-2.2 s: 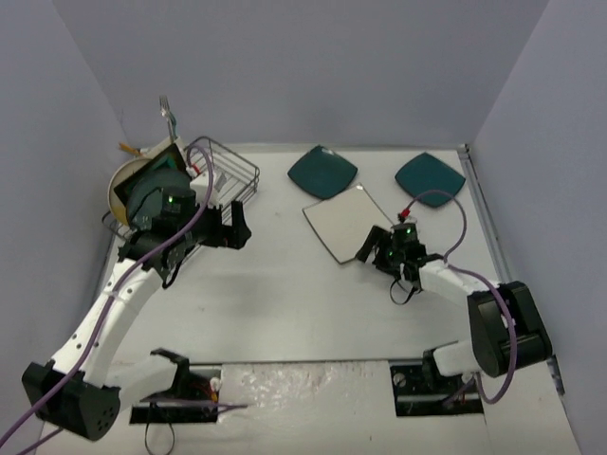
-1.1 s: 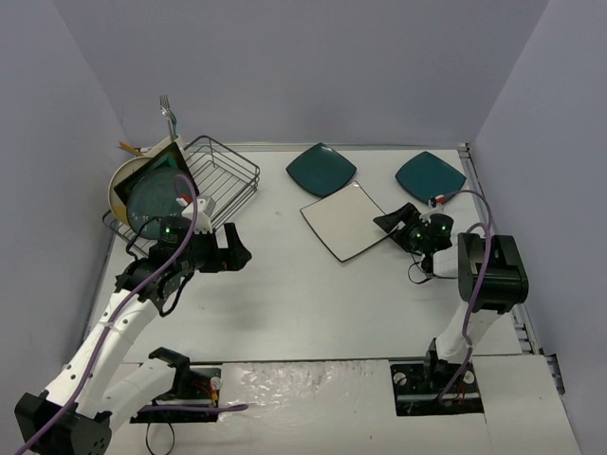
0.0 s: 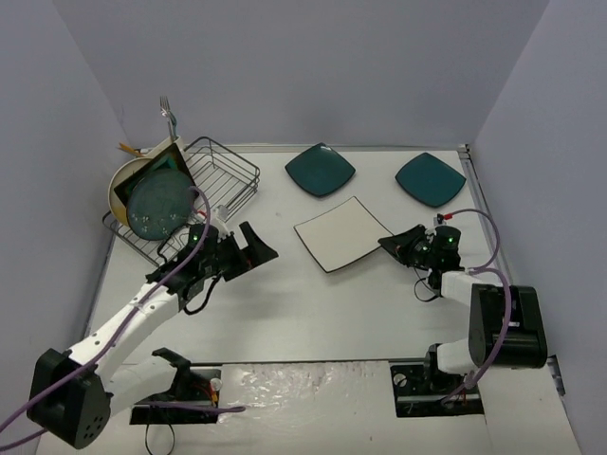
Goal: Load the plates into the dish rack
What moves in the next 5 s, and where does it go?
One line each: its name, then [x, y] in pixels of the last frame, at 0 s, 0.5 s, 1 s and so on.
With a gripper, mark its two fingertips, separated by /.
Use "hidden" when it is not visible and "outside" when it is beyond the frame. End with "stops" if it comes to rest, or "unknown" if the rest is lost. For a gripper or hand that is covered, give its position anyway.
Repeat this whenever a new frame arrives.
white square plate: [343, 234] [347, 237] [348, 238] [348, 238] [348, 237] [336, 237] [299, 216] [222, 192] [161, 188] [164, 196] [171, 200]
robot's left gripper: [252, 265]/[277, 252] [291, 273]/[311, 252] [316, 260]/[327, 239] [325, 254]/[329, 245] [329, 247]/[331, 243] [318, 244]/[321, 241] [281, 212]/[285, 211] [176, 170]/[181, 172] [152, 172]/[156, 175] [158, 181]/[161, 184] [165, 187]/[169, 190]
robot's right gripper: [381, 239]/[382, 240] [384, 244]/[384, 245] [383, 248]/[383, 250] [382, 249]/[382, 251] [383, 251]/[383, 253] [387, 231]/[402, 254] [395, 211]/[417, 229] [393, 218]/[417, 235] [389, 220]/[413, 236] stops

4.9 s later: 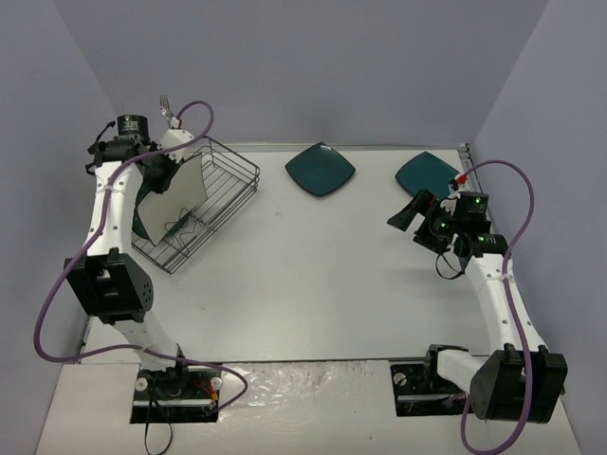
teal square plate: [430, 179] [430, 179] [430, 179] [430, 179] [430, 179] [430, 179] [430, 179] [430, 178] [428, 176] [413, 177] [379, 177]
robot's left gripper: [165, 185]/[168, 188] [166, 189]/[170, 191] [153, 177]/[174, 188] [139, 176]/[164, 187] [131, 174]/[160, 184] [123, 168]/[165, 169] [160, 192]/[199, 191] [166, 205]/[204, 202] [168, 206]/[205, 202] [192, 221]/[226, 215] [237, 212]/[264, 199]
robot's right gripper: [389, 221]/[414, 237] [390, 224]/[415, 240] [392, 225]/[416, 243] [392, 224]/[417, 243] [393, 222]/[417, 241] [416, 202]/[433, 227] [435, 202]/[443, 228] [438, 184]/[441, 207] [435, 195]/[435, 199] [425, 202]/[424, 204] [394, 191]/[394, 193]

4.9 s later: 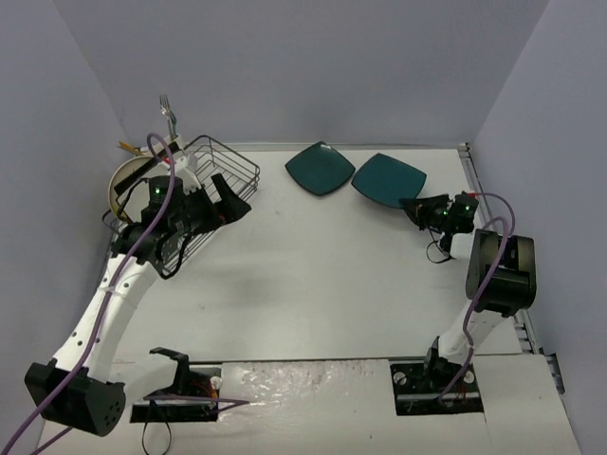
teal square plate: [389, 181] [352, 168] [328, 180] [327, 186] [327, 185] [326, 188] [326, 189] [326, 195] [267, 183] [198, 172] [182, 186]
robot's left gripper: [221, 218]/[250, 207] [273, 197]/[299, 184] [295, 183]/[316, 170] [303, 186]/[320, 173] [309, 187]/[316, 181] [302, 182]/[308, 177] [306, 188]/[310, 184] [309, 189]/[312, 187] [273, 193]/[276, 192] [167, 168]/[172, 170] [159, 180]/[163, 184]
robot's right gripper: [402, 200]/[402, 202] [373, 190]/[373, 192] [356, 200]/[357, 201] [354, 204]/[355, 206] [354, 205]/[354, 206] [354, 208]/[354, 209] [354, 206]/[354, 207] [353, 210]/[353, 212] [360, 211]/[372, 220] [360, 216]/[375, 226] [359, 217]/[374, 228]

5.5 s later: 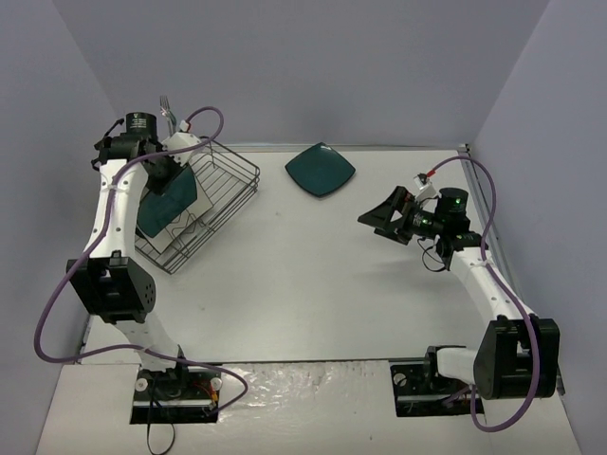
teal square plate: [167, 200] [174, 208] [177, 214] stops
teal square plate: [321, 170] [321, 170] [321, 170] [321, 170] [321, 170] [321, 170] [321, 170] [321, 170] [321, 170] [324, 177] [330, 191]
robot's left gripper: [163, 187]/[166, 191] [172, 198]/[175, 201] [174, 199]/[182, 206] [158, 183]/[188, 201] [134, 180]/[176, 184] [152, 219]/[192, 214] [162, 233]/[200, 228] [165, 233]/[203, 228] [169, 234]/[206, 230] [186, 233]/[219, 225] [231, 222]/[258, 212]
robot's right gripper: [359, 218]/[375, 229] [360, 217]/[376, 228] [362, 212]/[379, 224] [364, 203]/[382, 217] [350, 183]/[370, 197] [320, 185]/[336, 202] [316, 178]/[325, 198] [316, 180]/[319, 195] [319, 189]/[320, 192] [326, 202]/[326, 203] [341, 220]/[341, 222]

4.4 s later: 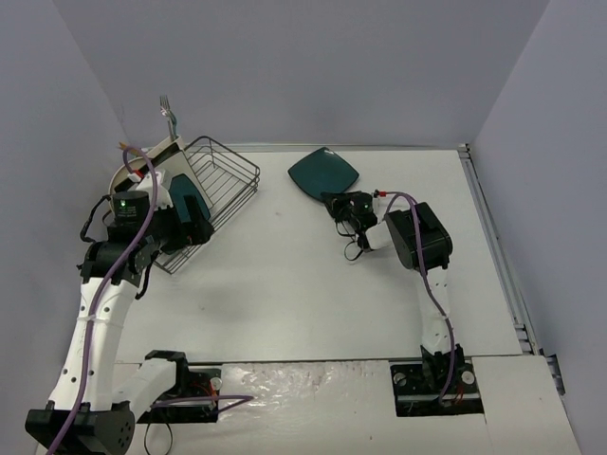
teal square plate: [323, 175] [329, 189] [323, 197] [313, 193] [311, 189] [308, 189] [261, 193] [213, 197] [176, 202] [179, 213] [181, 223]
robot's left gripper: [178, 234]/[213, 227] [220, 223]/[248, 213] [248, 217]/[274, 203] [269, 197]/[290, 185] [282, 198]/[296, 188] [295, 187]/[297, 185] [269, 195]/[273, 195] [179, 175]/[184, 178] [171, 188]/[175, 192] [173, 193]/[176, 196] [179, 212]/[183, 215]
robot's right gripper: [323, 194]/[324, 196] [338, 219]/[338, 220] [338, 217]/[338, 218] [334, 221]/[334, 222] [332, 216]/[332, 217] [332, 216]/[332, 217] [350, 207]/[364, 214] [357, 216]/[375, 221] [358, 215]/[376, 220] [361, 212]/[380, 218] [362, 211]/[382, 218]

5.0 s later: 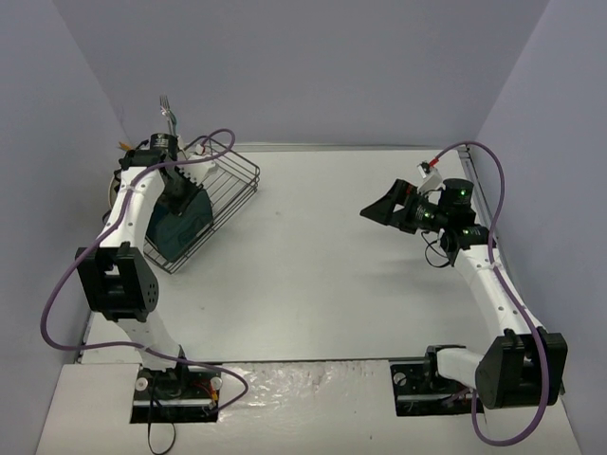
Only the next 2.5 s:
robot's left gripper: [179, 212]/[183, 215] [174, 198]/[189, 208] [143, 181]/[177, 194] [76, 233]/[131, 224] [80, 291]/[133, 279] [94, 300]/[144, 289]
robot's right gripper: [362, 211]/[382, 218] [366, 204]/[387, 210] [376, 190]/[400, 193] [404, 181]/[445, 180] [441, 215]/[488, 216] [441, 221]/[488, 222]

